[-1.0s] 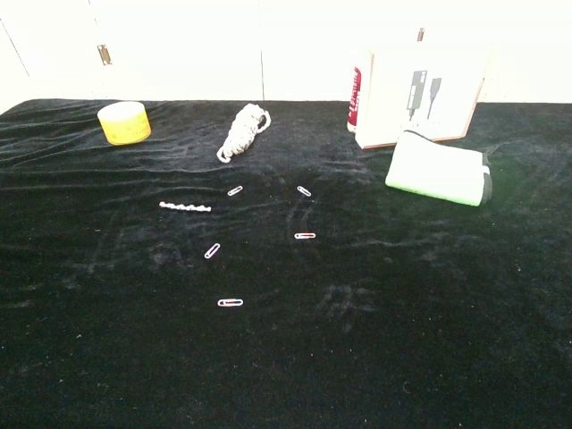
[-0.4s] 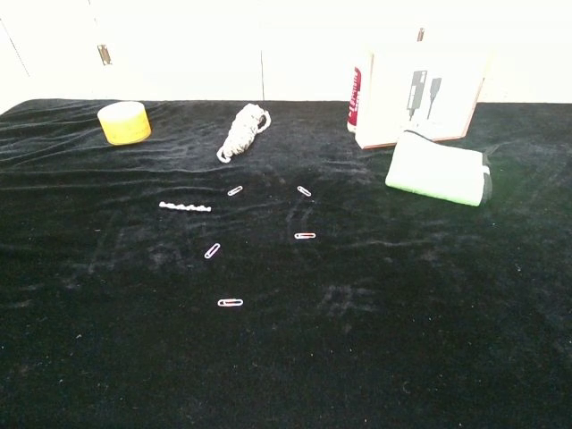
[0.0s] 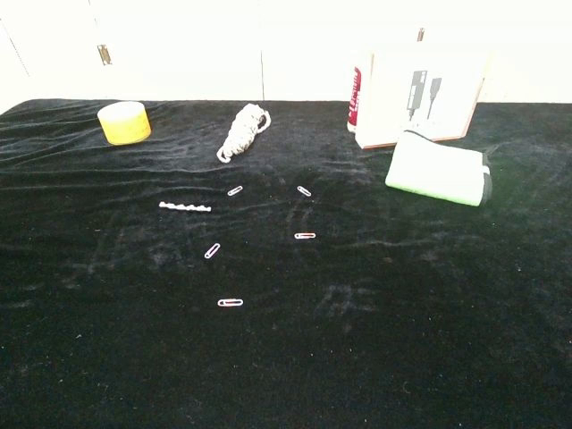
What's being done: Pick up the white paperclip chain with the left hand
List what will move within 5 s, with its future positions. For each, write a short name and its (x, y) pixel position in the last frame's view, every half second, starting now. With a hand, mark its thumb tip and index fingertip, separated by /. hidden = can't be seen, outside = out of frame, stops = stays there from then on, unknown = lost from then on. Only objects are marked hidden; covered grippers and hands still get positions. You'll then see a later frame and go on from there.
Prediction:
white beaded magnetic chain: (185, 207) (185, 207) (185, 207) (185, 207) (185, 207) (185, 207) (185, 207) (185, 209) (183, 205) (188, 199) (208, 211)
left robot hand: outside (2, 205)/(15, 181) (96, 201)/(103, 181) (180, 196)/(182, 181) (200, 203)/(201, 192) (211, 207)/(210, 200) (201, 211)/(200, 204) (196, 213)/(194, 207) (196, 205)/(191, 200) (199, 199)/(195, 192) (218, 209)/(213, 202)

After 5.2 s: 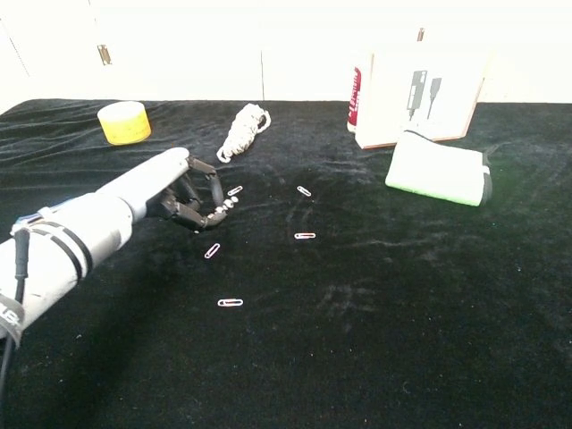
white beaded magnetic chain: (216, 215) (244, 218) (238, 229) (223, 230) (214, 241) (222, 265) (218, 277) (223, 282) (198, 256) (157, 220) (130, 203)
pink paperclip: (212, 251) (212, 251) (212, 252) (203, 254) (195, 268) (203, 293) (198, 303) (203, 312) (179, 283) (144, 250) (119, 230)
pink paperclip: (230, 303) (230, 303) (230, 303) (230, 303) (230, 303) (230, 303) (229, 303) (229, 302) hidden (137, 231) (125, 223)
left robot hand: (225, 214)/(220, 206) (255, 216)/(248, 208) (248, 227)/(242, 217) (234, 228)/(228, 219) (227, 239)/(220, 229) (235, 263)/(228, 253) (233, 276)/(225, 265) (238, 282)/(230, 271) (212, 255)/(204, 240) (168, 219)/(160, 204) (137, 202)/(128, 187)

